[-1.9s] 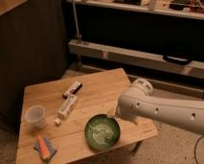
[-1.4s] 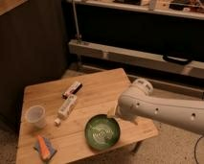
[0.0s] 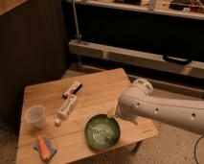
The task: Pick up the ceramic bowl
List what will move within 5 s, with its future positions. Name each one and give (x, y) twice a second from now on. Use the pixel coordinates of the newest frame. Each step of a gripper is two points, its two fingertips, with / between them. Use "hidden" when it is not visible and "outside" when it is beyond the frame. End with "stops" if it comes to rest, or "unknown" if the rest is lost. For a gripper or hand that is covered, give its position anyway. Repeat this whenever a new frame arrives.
green ceramic bowl: (102, 132) (102, 132) (102, 132) (102, 132) (102, 132) (102, 132) (102, 132) (102, 133) (99, 134) (97, 136) (97, 136)
robot's right gripper: (132, 121)/(108, 115) (132, 120)/(108, 115) (130, 110)/(112, 111) (125, 105)/(116, 111) (122, 110)/(110, 117) (118, 114)/(107, 119) (113, 119)/(103, 125) (109, 124)/(102, 129) (107, 129)/(106, 130) stops

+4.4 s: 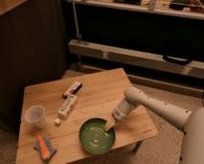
green ceramic bowl: (97, 136) (97, 136) (97, 136) (97, 136) (97, 137) (96, 137) (96, 138) (96, 138) (95, 138) stops
robot's right gripper: (107, 129)/(107, 129) (107, 129)/(107, 129) (107, 129)/(106, 129) (107, 129)/(106, 130) (110, 128)/(103, 132) (112, 127)/(102, 132) (111, 127)/(101, 132) (110, 127)/(101, 132) (106, 130)/(104, 131) (104, 130)/(102, 131) (104, 130)/(102, 131)

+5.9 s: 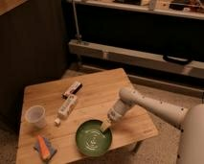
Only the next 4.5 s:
robot's right gripper: (108, 127)/(99, 133) (110, 126)/(99, 133) (110, 126)/(99, 133) (110, 126)/(99, 133) (110, 126)/(99, 132) (110, 124)/(99, 131) (102, 128)/(98, 131) (100, 127)/(99, 127) (102, 126)/(101, 127) (104, 127)/(103, 127)

